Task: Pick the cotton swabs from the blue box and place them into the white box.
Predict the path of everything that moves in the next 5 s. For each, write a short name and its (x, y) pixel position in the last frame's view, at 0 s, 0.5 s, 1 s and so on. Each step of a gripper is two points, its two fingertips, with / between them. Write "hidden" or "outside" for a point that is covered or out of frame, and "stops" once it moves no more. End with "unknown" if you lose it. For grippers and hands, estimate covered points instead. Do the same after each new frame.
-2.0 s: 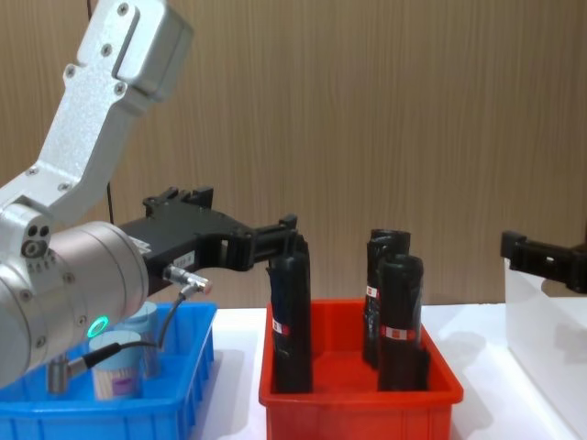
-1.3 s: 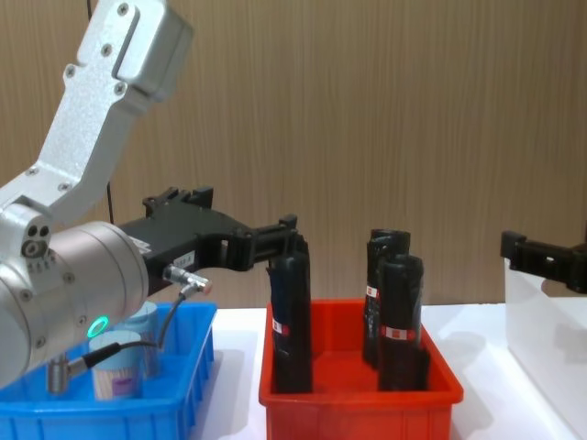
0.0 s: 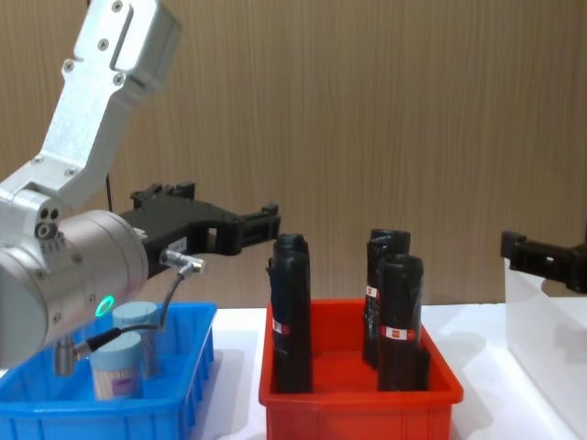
cotton swab jar with blue lid: (116, 369) (116, 369) (116, 369) (116, 369) (116, 369) (116, 369) (116, 369) (133, 341) (153, 306) (187, 264) (252, 214)
left gripper: (273, 220)/(188, 193) (247, 244)/(165, 221) (207, 279)/(127, 263) (178, 304)/(103, 294) (157, 323)/(87, 319) (152, 335)/(90, 332) (154, 342)/(98, 338) (167, 313)/(118, 309) (183, 275)/(141, 271) (215, 229)/(177, 227) (279, 174)/(244, 174)

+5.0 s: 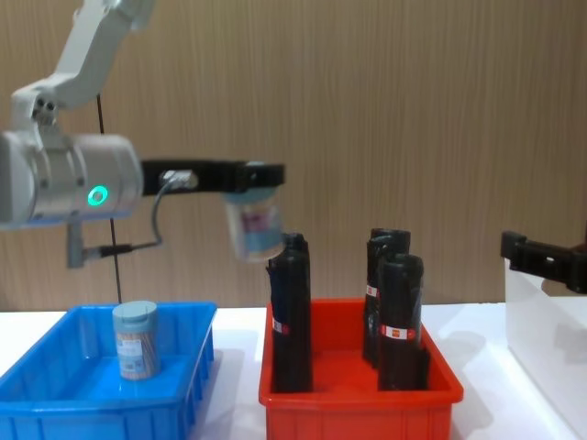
cotton swab jar with blue lid: (252, 214) (341, 171) (418, 138) (441, 127) (451, 123) (455, 121) stops
left gripper: (279, 174)/(244, 174) (368, 124)/(333, 130) (450, 85)/(410, 95) (474, 74)/(433, 84) (485, 69)/(443, 80) (488, 67)/(446, 78) stops
right gripper: (506, 246)/(585, 228) (506, 246)/(585, 228) (506, 246)/(585, 228) (502, 239)/(584, 222) (486, 221)/(568, 200) (464, 194)/(544, 167) (441, 174)/(519, 144) (426, 166)/(501, 137) (416, 161)/(486, 134) (415, 160)/(474, 137) (419, 159)/(460, 141)

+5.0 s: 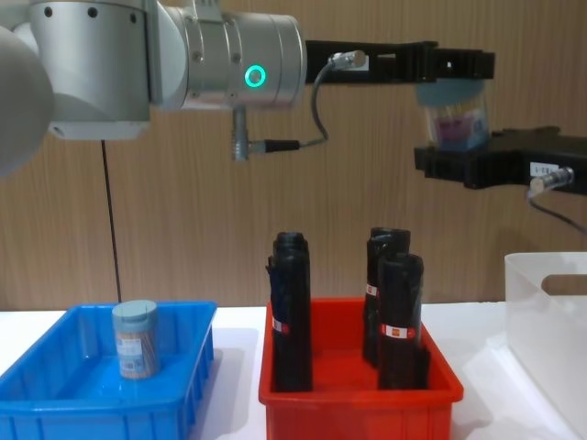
cotton swab jar with blue lid: (456, 118) (462, 113) (465, 113) (504, 150) (555, 189) (585, 227) hidden hidden hidden hidden hidden
left gripper: (490, 66)/(448, 78) (498, 65)/(433, 71) (500, 65)/(427, 71) (500, 65)/(427, 71) (500, 65)/(427, 71) (500, 65)/(427, 71) (500, 65)/(427, 71) (500, 65)/(427, 71) (500, 65)/(427, 71) (488, 77)/(416, 81) (460, 108)/(387, 106)
right gripper: (419, 159)/(460, 141) (426, 153)/(466, 137) (427, 153)/(468, 137) (470, 190)/(510, 175) (524, 225)/(563, 212) (570, 268)/(585, 256) (585, 301)/(585, 289) outside outside outside (575, 244)/(585, 228)

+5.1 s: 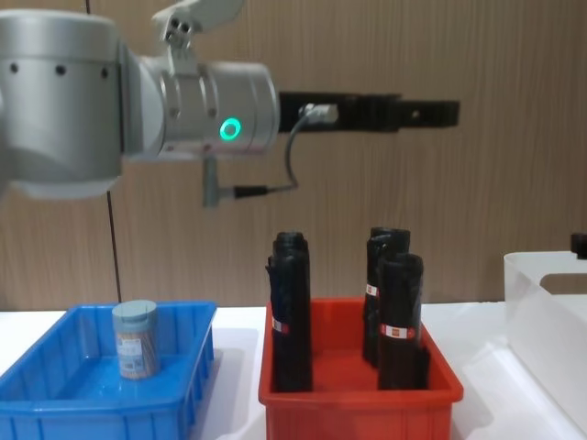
left gripper: (454, 114)/(382, 111) (392, 170)/(317, 152) (338, 209)/(260, 181) (314, 220)/(233, 189) (291, 230)/(205, 198) stops
right gripper: (575, 244)/(585, 228) (546, 250)/(585, 234) (515, 248)/(585, 231) (510, 247)/(585, 230) (506, 246)/(585, 228) (474, 259)/(549, 243) (442, 272)/(510, 259) (417, 281)/(478, 268) (406, 282)/(460, 270) (401, 281)/(448, 271) (392, 282)/(434, 272)

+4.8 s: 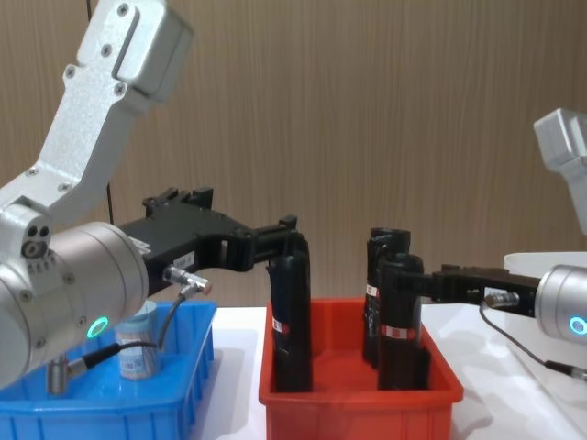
black garbage bag roll: (401, 330) (401, 330) (401, 330) (401, 323) (400, 299) (427, 231) (502, 175) (584, 168) hidden (576, 308) hidden
right gripper: (396, 281)/(441, 271) (385, 282)/(423, 272) (376, 282)/(407, 273) (378, 276)/(405, 267) (379, 249)/(407, 241) (409, 181)/(437, 178) (487, 124)/(515, 123) (576, 113)/(585, 114) outside outside outside

